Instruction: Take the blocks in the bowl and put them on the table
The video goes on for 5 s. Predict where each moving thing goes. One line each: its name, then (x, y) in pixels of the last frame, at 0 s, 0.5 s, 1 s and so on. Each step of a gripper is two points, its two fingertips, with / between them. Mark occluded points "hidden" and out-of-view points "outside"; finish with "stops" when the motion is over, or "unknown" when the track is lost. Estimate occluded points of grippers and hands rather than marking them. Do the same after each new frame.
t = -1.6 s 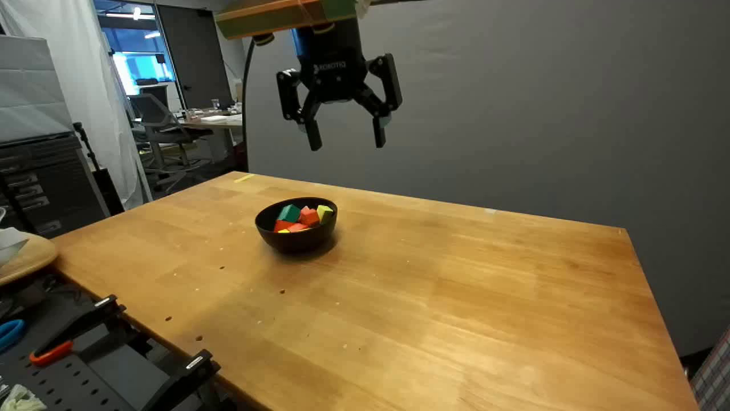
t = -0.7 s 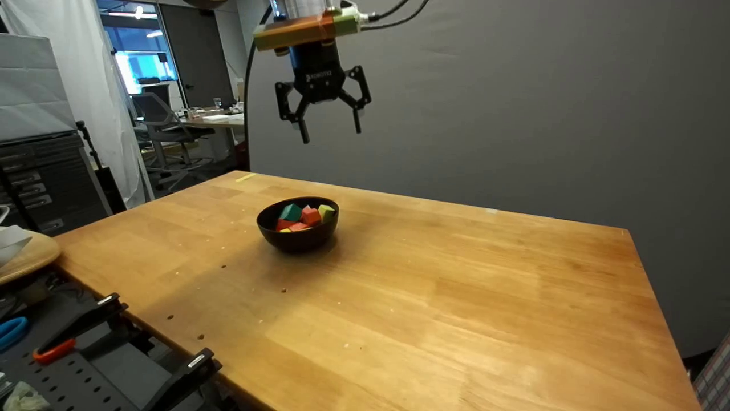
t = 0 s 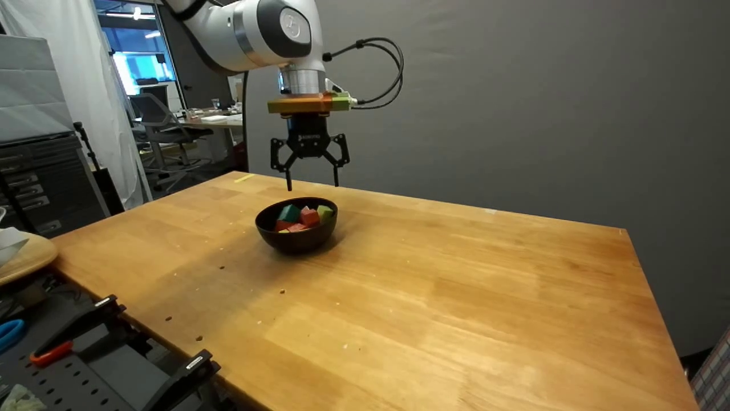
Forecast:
gripper: (335, 187)/(292, 191) (327, 195)/(286, 200) (316, 211)/(277, 217) (315, 217)/(292, 222) (311, 218)/(292, 223) (300, 220)/(298, 221) (316, 206)/(295, 214) (328, 209)/(289, 224) (329, 211)/(292, 225) (324, 217)/(297, 226) (314, 220)/(298, 225)

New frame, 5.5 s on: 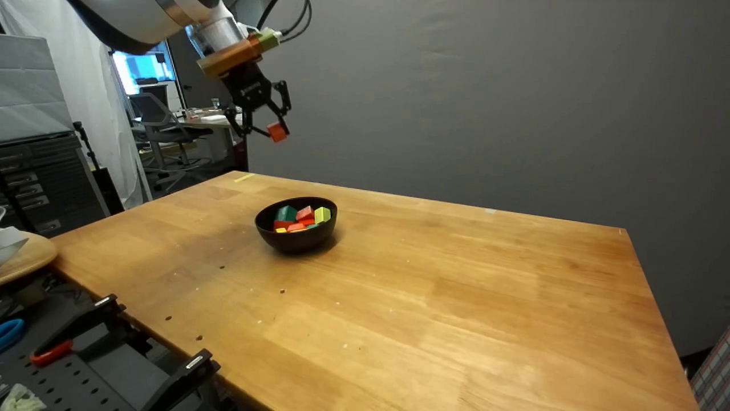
small red polyhedron block: (277, 132) (268, 155) (259, 177) (255, 187) (252, 196) (250, 203) stops
small yellow prism block: (282, 232) (282, 232) (282, 232) (282, 232) (282, 232) (282, 232) (282, 232) (282, 232) (283, 232) (288, 232) (291, 218)
red trapezoid block: (297, 229) (297, 229) (297, 229) (297, 229) (297, 229) (297, 229) (297, 229) (297, 229) (298, 229) (301, 227) (304, 211)
gripper: (287, 135)/(273, 143) (251, 152)/(236, 157) (264, 184)/(251, 187) (273, 187)/(257, 190) (302, 155)/(269, 162) (334, 168)/(293, 169) (321, 200)/(278, 198) (314, 214)/(273, 215) (319, 231)/(279, 235) (317, 237)/(289, 241) (319, 225)/(291, 230)

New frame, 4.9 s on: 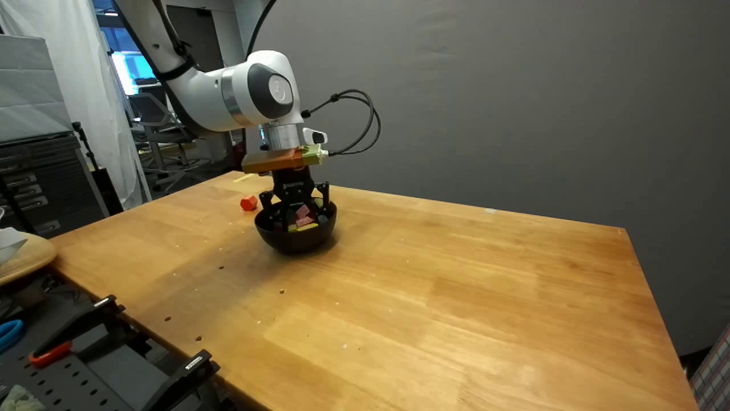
small yellow prism block: (292, 231) (278, 187) (223, 171) (196, 201) (168, 231) (161, 239) stops
red trapezoid block: (305, 224) (291, 182) (238, 166) (227, 199) (216, 231) (213, 240) stops
gripper: (318, 233)/(290, 238) (308, 176)/(279, 182) (243, 170)/(213, 172) (216, 208)/(185, 208) (215, 215)/(172, 215) (252, 204)/(211, 208) (319, 203)/(275, 205) (324, 207)/(279, 208) (312, 216)/(270, 214) (306, 218)/(266, 214) (305, 224)/(266, 221)

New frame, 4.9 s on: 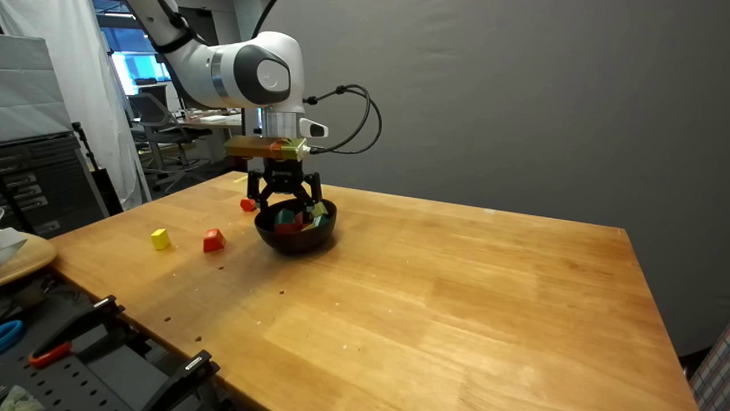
yellow dodecahedron block: (318, 210) (318, 210) (318, 211) (318, 212) (315, 213) (295, 213) (257, 208) (218, 235) (215, 265) (217, 272) (217, 272)
gripper: (305, 223)/(267, 220) (305, 224)/(267, 221) (306, 227)/(268, 224) (317, 232)/(278, 228) (319, 236)/(281, 232) (299, 243)/(281, 241) (276, 214)/(257, 216) (229, 237)/(209, 236) (233, 277)/(204, 270) (239, 246)/(193, 240) (270, 178)/(226, 185)

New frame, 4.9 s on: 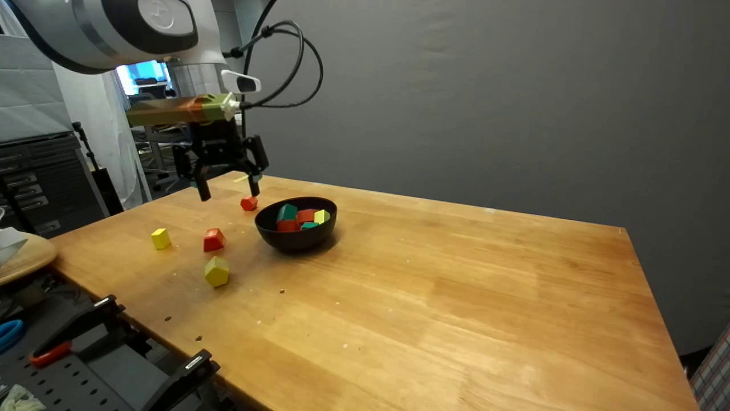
green cube block: (308, 228) (308, 228) (308, 228) (308, 228) (308, 228) (308, 228) (307, 228) (304, 230) (303, 228) (321, 196) (327, 241)
gripper: (255, 195)/(209, 200) (281, 171)/(237, 180) (298, 166)/(257, 178) (323, 183)/(285, 191) (327, 210)/(294, 216) (331, 216)/(299, 222) (324, 229)/(297, 231) (317, 236)/(296, 236) (315, 236)/(299, 236) (335, 185)/(318, 188) (344, 244)/(325, 242)

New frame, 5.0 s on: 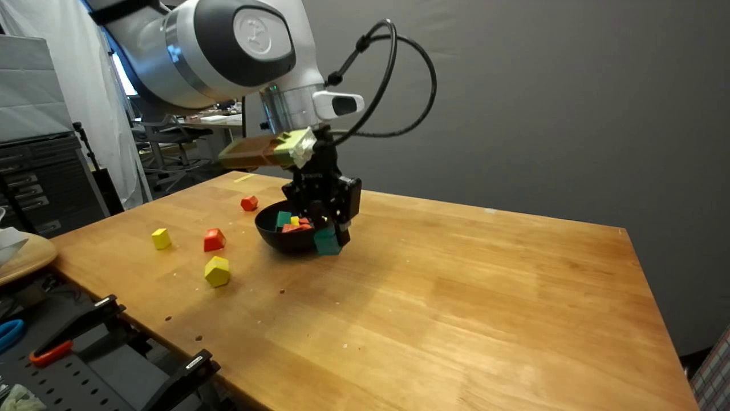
green cube block: (327, 241) (321, 297) stops
green angular block: (283, 219) hidden (283, 219) (283, 219) (283, 219) (283, 219) (283, 219) (283, 219) (284, 219) (287, 216) (326, 181)
gripper: (344, 244)/(325, 242) (333, 297)/(311, 287) (358, 207)/(316, 204) (314, 154)/(279, 154) (313, 187)/(285, 187) (313, 205)/(276, 208) (308, 216)/(271, 218) (306, 222)/(271, 224) (297, 226)/(278, 226) (294, 226)/(280, 226) (330, 185)/(315, 185)

